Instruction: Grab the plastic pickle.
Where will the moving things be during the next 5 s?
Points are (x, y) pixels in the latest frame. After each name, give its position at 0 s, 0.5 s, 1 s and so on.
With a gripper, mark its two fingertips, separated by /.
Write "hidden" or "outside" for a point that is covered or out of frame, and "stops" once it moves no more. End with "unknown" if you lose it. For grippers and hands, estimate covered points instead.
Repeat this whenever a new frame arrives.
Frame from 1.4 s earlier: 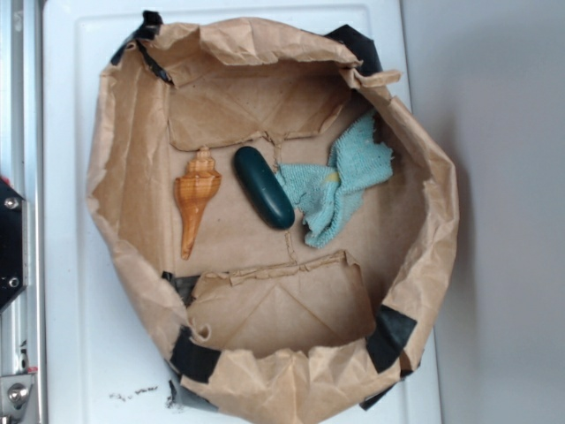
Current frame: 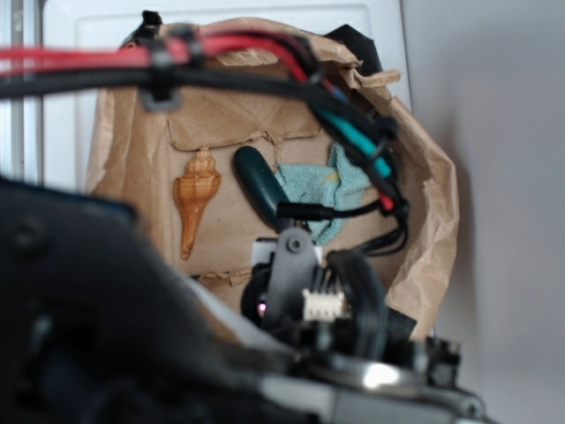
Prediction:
light blue cloth: (339, 178) (339, 178) (339, 178) (339, 178) (339, 178) (339, 178) (339, 178) (339, 178) (341, 178) (347, 178) (351, 178)
robot's right gripper: (293, 291)/(289, 421) (334, 250)/(314, 364) (316, 167)/(278, 261) (281, 174)/(235, 252) (276, 182)/(233, 255) (273, 192)/(233, 263) (289, 208)/(254, 278) (295, 217)/(259, 286) (299, 221)/(262, 290) (324, 216)/(282, 279) (320, 205)/(274, 266)

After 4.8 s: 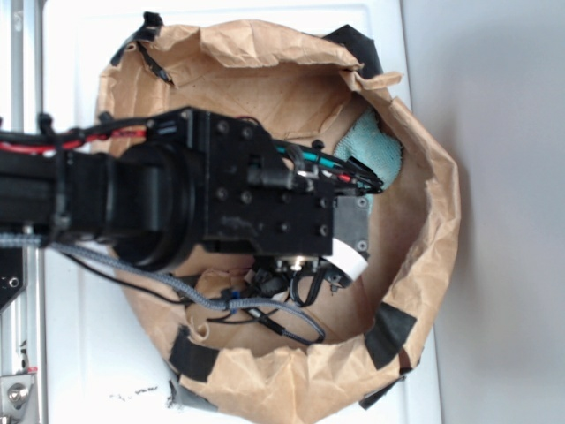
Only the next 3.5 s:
robot's right gripper: (330, 213)/(287, 275) (296, 194)/(240, 253) (299, 177)/(244, 238) (302, 173)/(248, 231) (306, 189)/(258, 245) (298, 206)/(266, 248) (288, 221)/(260, 255) (285, 238)/(251, 279)

